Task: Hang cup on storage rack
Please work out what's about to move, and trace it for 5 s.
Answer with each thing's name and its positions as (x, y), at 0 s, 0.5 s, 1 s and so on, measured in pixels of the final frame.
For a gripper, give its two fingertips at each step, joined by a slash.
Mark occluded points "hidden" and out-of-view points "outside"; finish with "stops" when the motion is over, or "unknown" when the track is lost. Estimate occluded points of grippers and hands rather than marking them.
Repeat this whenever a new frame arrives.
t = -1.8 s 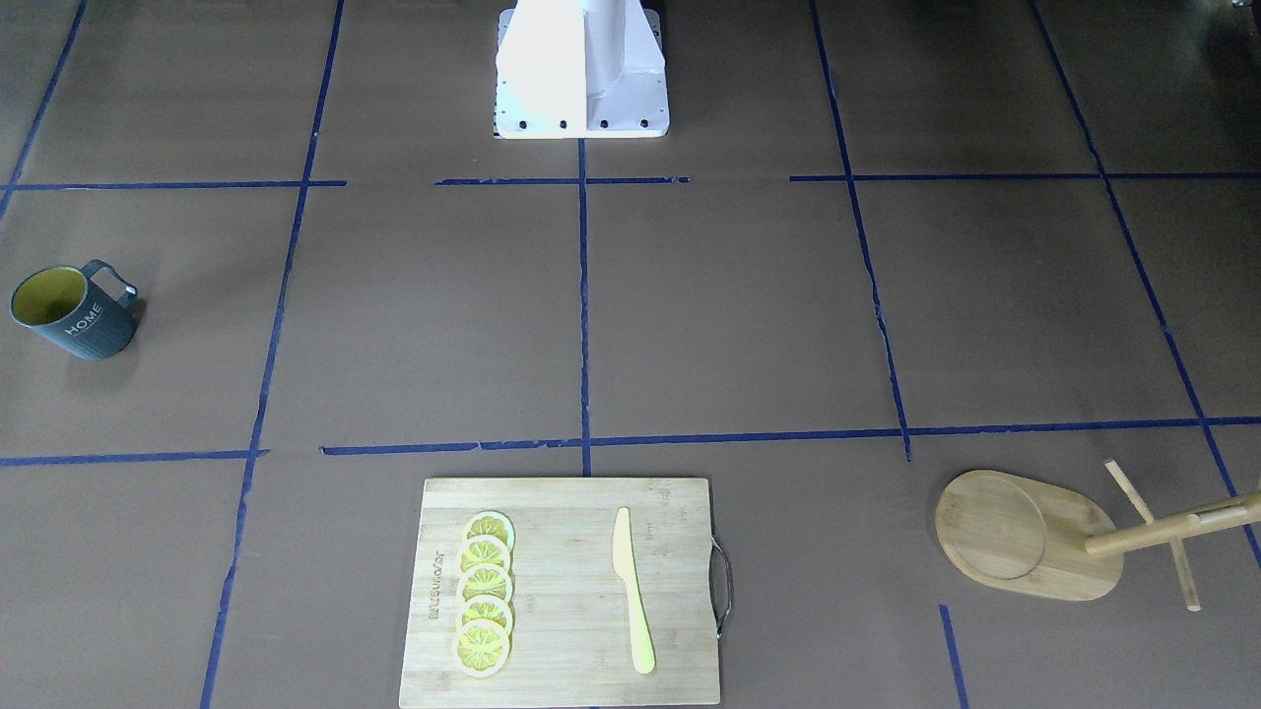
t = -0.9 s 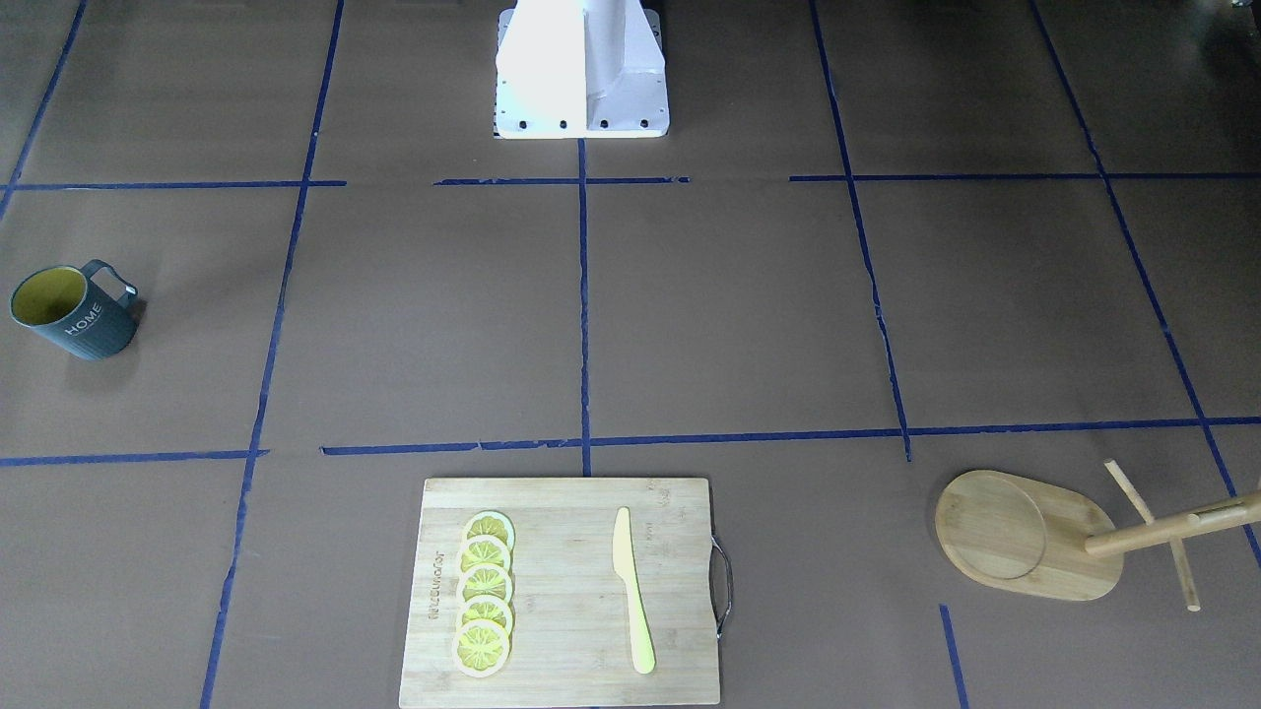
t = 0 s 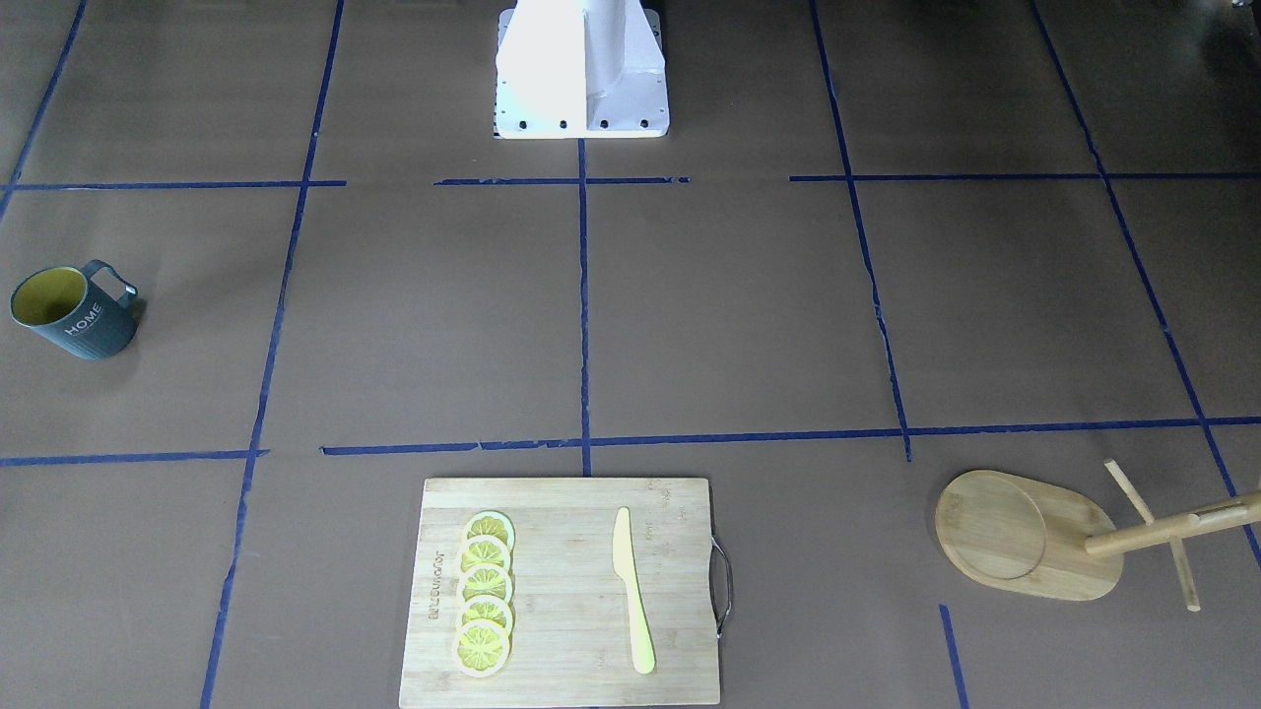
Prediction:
blue mug with yellow interior: (77, 311) (77, 311) (77, 311) (77, 311) (77, 311) (77, 314) (112, 314) (168, 312) (297, 307) (467, 300) (576, 297)
robot's right gripper: outside outside (9, 281)/outside (45, 299)/outside (57, 316)/outside (46, 319)/(24, 319) (45, 304)/(42, 304) (80, 302)/(76, 302) (340, 299)/(337, 298) (495, 274)/(492, 273) (554, 280)/(551, 279)

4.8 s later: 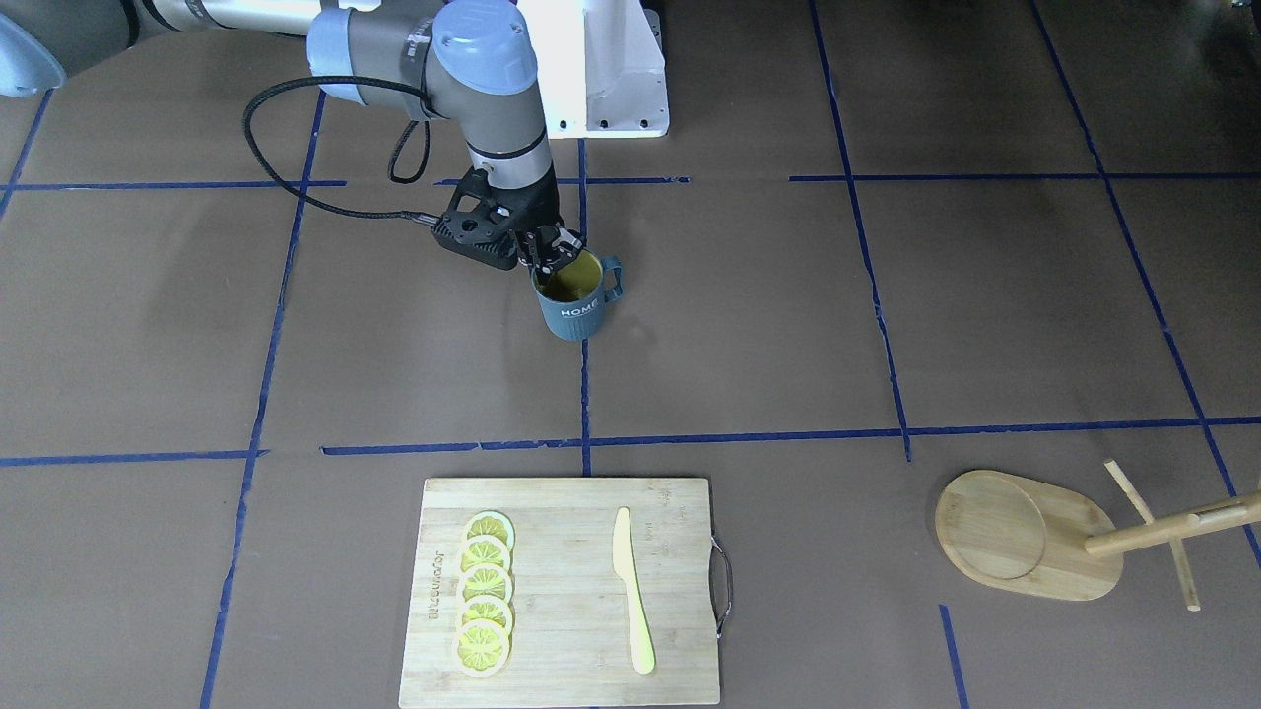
robot's left gripper: outside outside outside outside outside/(1177, 194) (1070, 209)/(994, 173) (891, 271)/(832, 217) (749, 298)/(708, 239) (689, 293)/(655, 235) (663, 292)/(630, 238) (640, 301)/(608, 250)
robot's right gripper: (545, 276)/(542, 275) (555, 282)/(551, 281) (573, 285)/(535, 271) (569, 282)/(504, 259) (513, 286)/(446, 264) (439, 301)/(367, 284) (321, 332)/(242, 321) (229, 363)/(145, 356) (153, 389)/(66, 384) (139, 394)/(51, 390) (140, 395)/(52, 390)

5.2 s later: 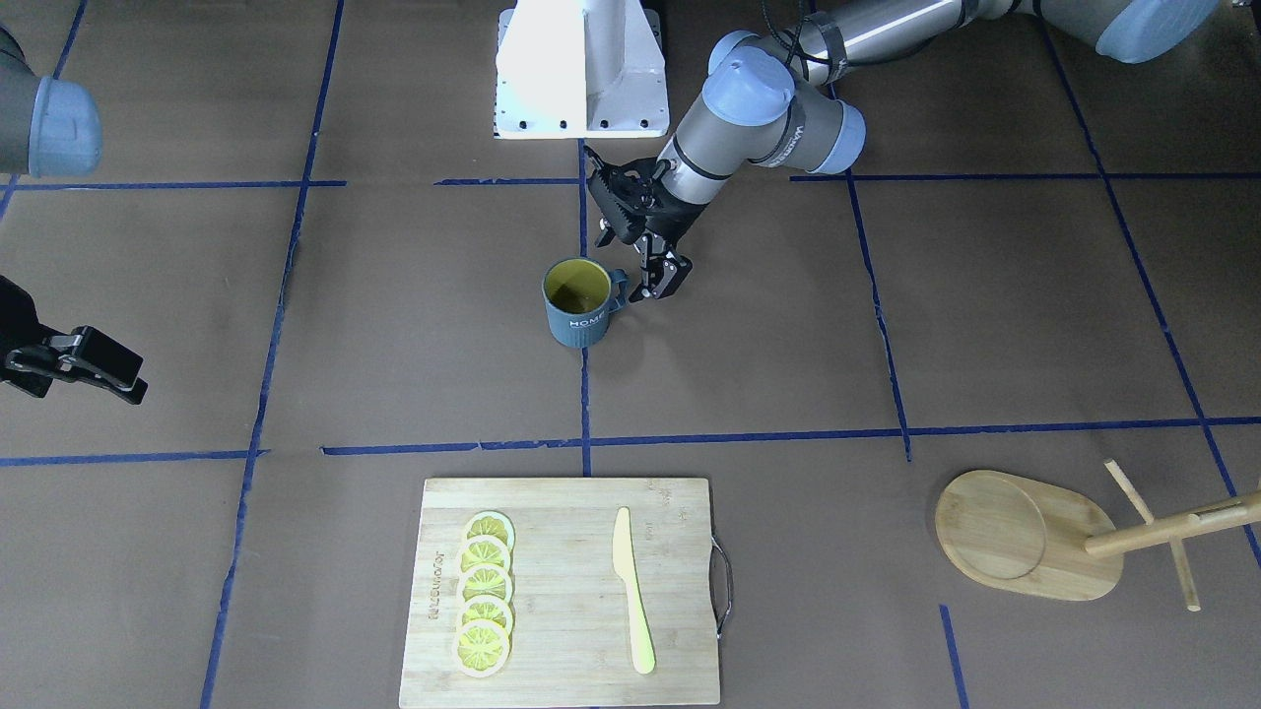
blue mug with yellow interior: (581, 301) (581, 301) (581, 301) (581, 301) (581, 302) (580, 302) (579, 303) (614, 329) (659, 362) (731, 401) (824, 435)
robot's left gripper: (633, 298)/(603, 248) (627, 294)/(599, 247) (629, 297)/(601, 252) (635, 307)/(607, 263) (634, 307)/(605, 265) (631, 307)/(603, 266) (615, 294)/(600, 276) (609, 291)/(599, 279) (650, 317)/(637, 305) (743, 368)/(727, 360) (809, 399)/(795, 397)
robot's right gripper: (140, 395)/(52, 390) (141, 396)/(53, 391) (141, 397)/(53, 392) (142, 398)/(54, 392) (141, 398)/(53, 393) (140, 399)/(52, 393) (139, 399)/(51, 393) (134, 400)/(46, 394) (35, 403)/outside outside outside

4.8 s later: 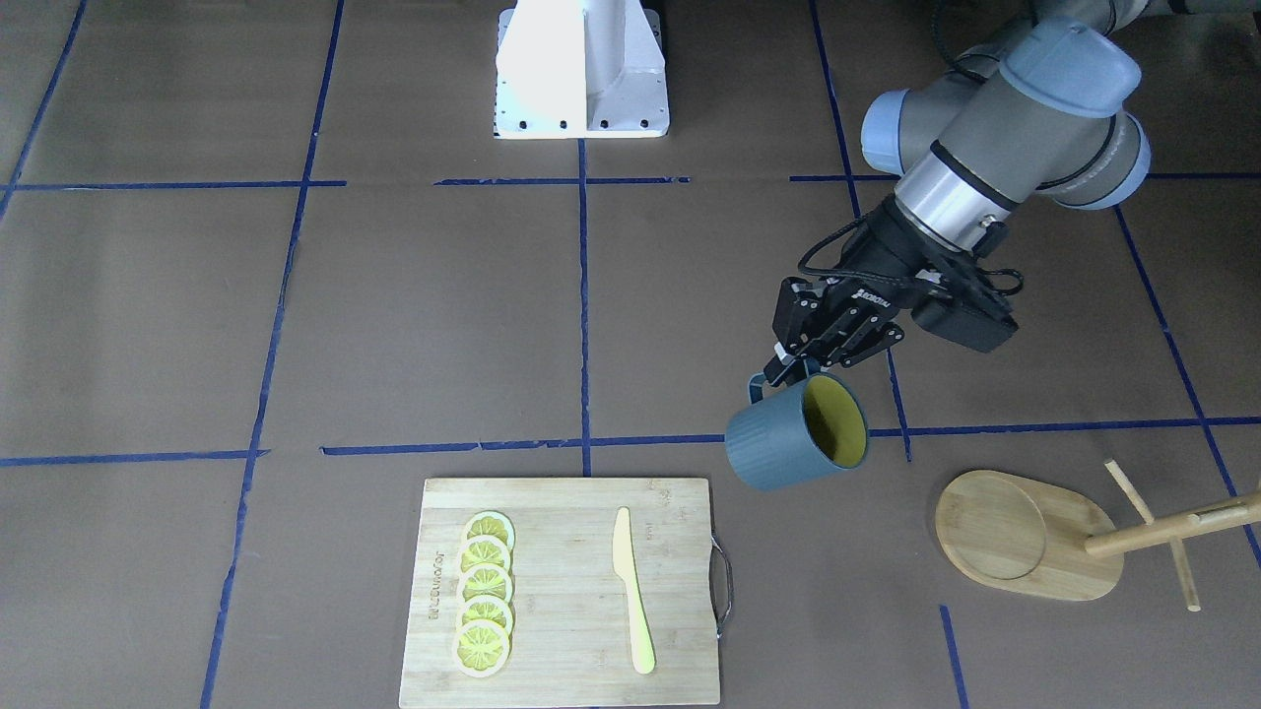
blue mug with yellow interior: (794, 431) (876, 442) (958, 454) (1031, 465) (1055, 476) (1079, 487) (1100, 499) (1112, 512) (1124, 524) (1130, 528) (1136, 530)
robot's left gripper: (784, 384)/(769, 380) (839, 425)/(831, 426) (917, 419)/(920, 420) (990, 407)/(1004, 407) (1044, 410)/(1066, 410) (1050, 427)/(1073, 428) (1063, 448)/(1087, 449) (1076, 460)/(1101, 460) (1080, 471)/(1105, 471) (1086, 477)/(1111, 478) (1093, 481)/(1118, 481)

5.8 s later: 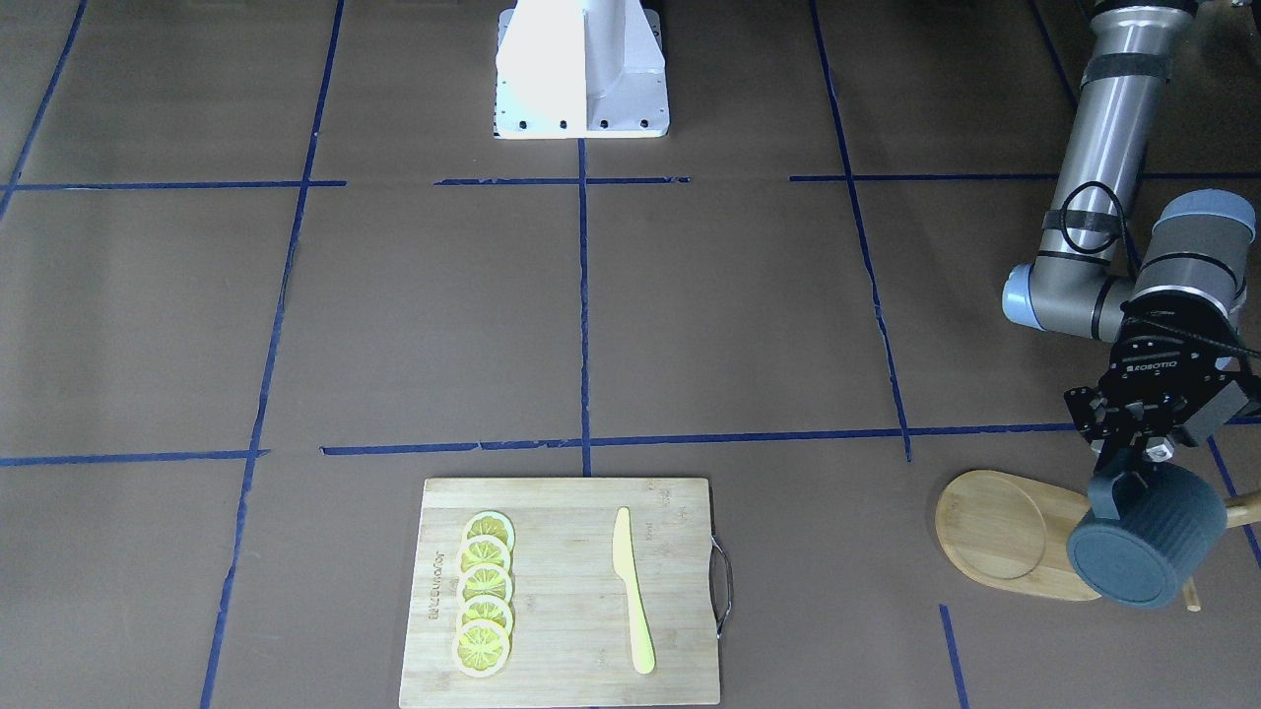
blue mug with yellow interior: (1145, 532) (1152, 521) (1159, 510) (1164, 505) (1169, 500) (1177, 501) (1187, 504) (1196, 507) (1202, 510) stops
robot's left gripper: (1100, 481)/(1126, 481) (1108, 474)/(1133, 474) (1115, 462)/(1141, 462) (1117, 446)/(1143, 446) (1126, 445)/(1153, 445) (1148, 452)/(1175, 453) (1143, 454)/(1170, 454) (1153, 455)/(1180, 455) (1166, 462)/(1194, 462) stops

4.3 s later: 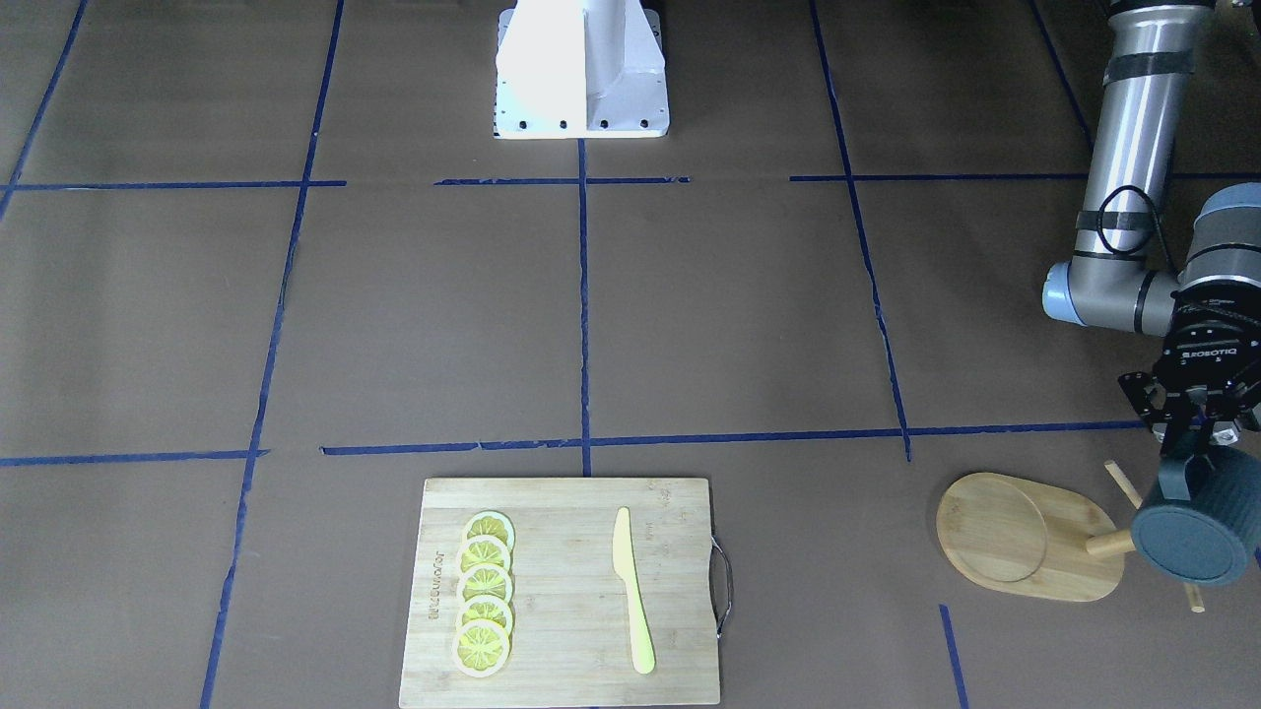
blue mug with yellow interior: (1204, 512) (1205, 514) (1206, 516) (1200, 530) (1196, 540) stops
robot's left gripper: (1166, 463)/(1193, 464) (1165, 465)/(1191, 466) (1166, 468)/(1193, 469) (1157, 469)/(1203, 470) (1149, 466)/(1221, 468) (1152, 441)/outside (1175, 360)/outside outside outside outside outside

